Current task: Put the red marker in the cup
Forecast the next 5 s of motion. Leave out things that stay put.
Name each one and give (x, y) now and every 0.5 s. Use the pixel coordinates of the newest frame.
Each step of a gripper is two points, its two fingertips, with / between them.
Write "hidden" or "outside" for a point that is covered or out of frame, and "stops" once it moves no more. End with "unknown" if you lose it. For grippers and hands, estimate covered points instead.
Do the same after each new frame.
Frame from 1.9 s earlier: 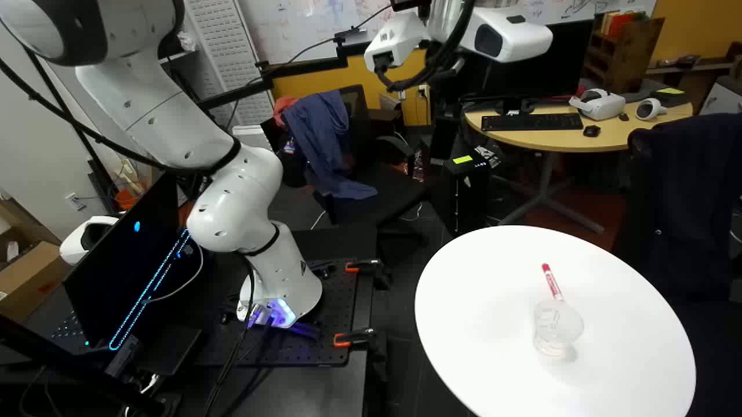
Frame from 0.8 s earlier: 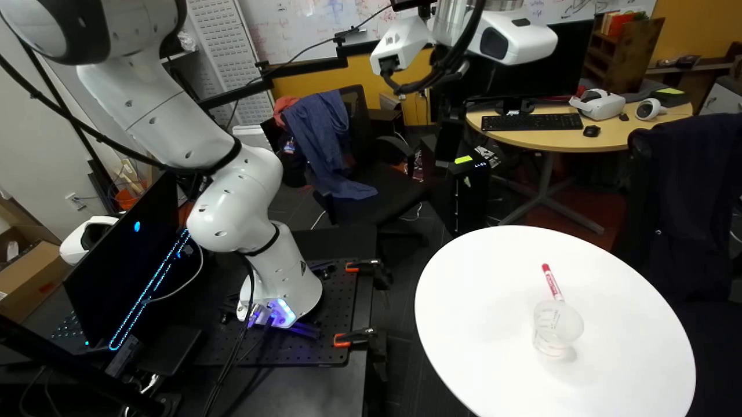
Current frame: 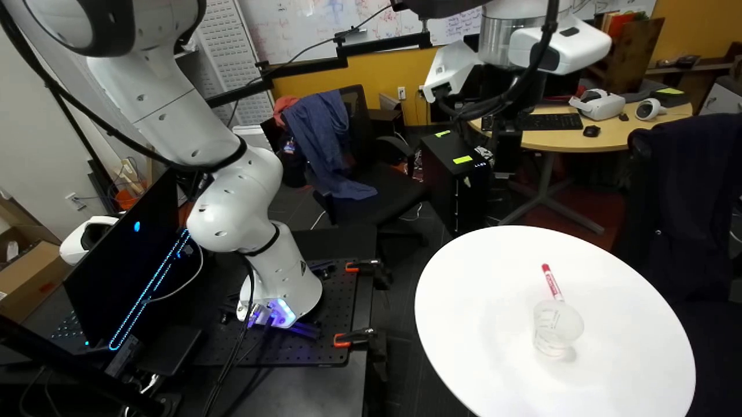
gripper: (502, 186)/(499, 154) (521, 181)/(529, 150) (519, 182)/(528, 152) (516, 181)/(527, 149) (525, 181)/(543, 145) (524, 186)/(547, 152) (533, 191)/(561, 161) (531, 215)/(564, 190) (531, 223)/(565, 201) (539, 228)/(575, 205) (549, 244)/(588, 225)

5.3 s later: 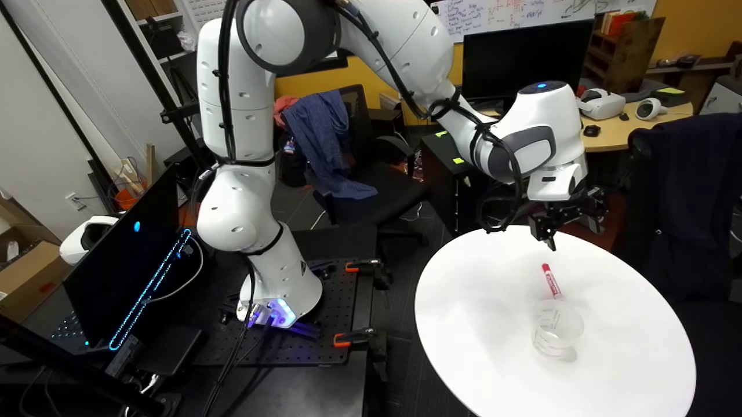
gripper: (555, 248)/(594, 230) (557, 255)/(596, 242) (556, 262)/(594, 250) (549, 265)/(585, 255) (543, 273)/(579, 265) (542, 278)/(576, 271) (542, 283)/(576, 277) (543, 285)/(575, 280) (543, 286)/(573, 282) (542, 287)/(571, 283) (546, 288)/(565, 285)

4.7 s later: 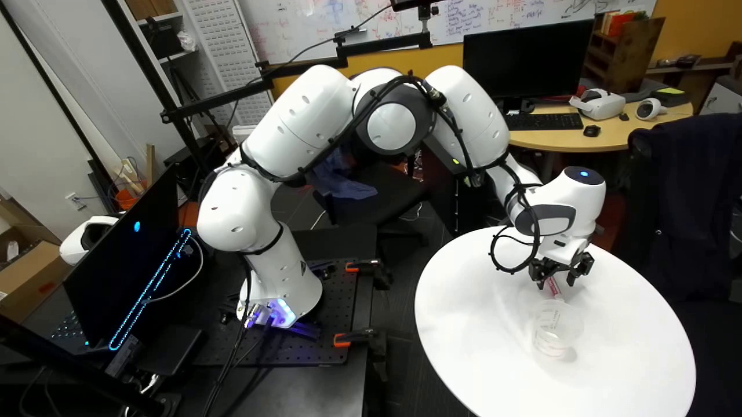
red marker: (553, 284) (555, 284) (556, 283) (564, 271) (574, 257) (582, 250) (589, 247) (600, 241) (598, 240) (585, 261) (578, 277)
gripper: (542, 287)/(570, 284) (550, 287)/(562, 286) (553, 287)/(560, 286) (560, 273)/(567, 271) (569, 257)/(577, 255) (579, 251)/(587, 248) (587, 249)/(596, 245) (598, 243)/(607, 238) (596, 241)/(606, 235) (583, 264)/(595, 260) (567, 280)/(579, 278)

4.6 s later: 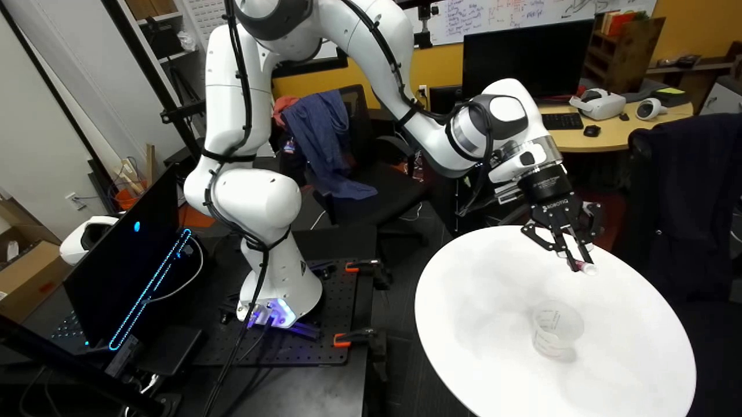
red marker: (582, 266) (577, 280) (571, 294) (568, 298) (570, 306) (576, 316) (579, 319) (575, 317) (553, 325) stops
gripper: (579, 269)/(591, 265) (568, 283)/(580, 281) (567, 296)/(579, 295) (563, 300)/(574, 300) (563, 307)/(574, 309) (571, 320)/(582, 322) (577, 321)/(587, 323) (572, 318)/(582, 320) (555, 309)/(582, 315) (548, 291)/(595, 299) (574, 265)/(627, 263)

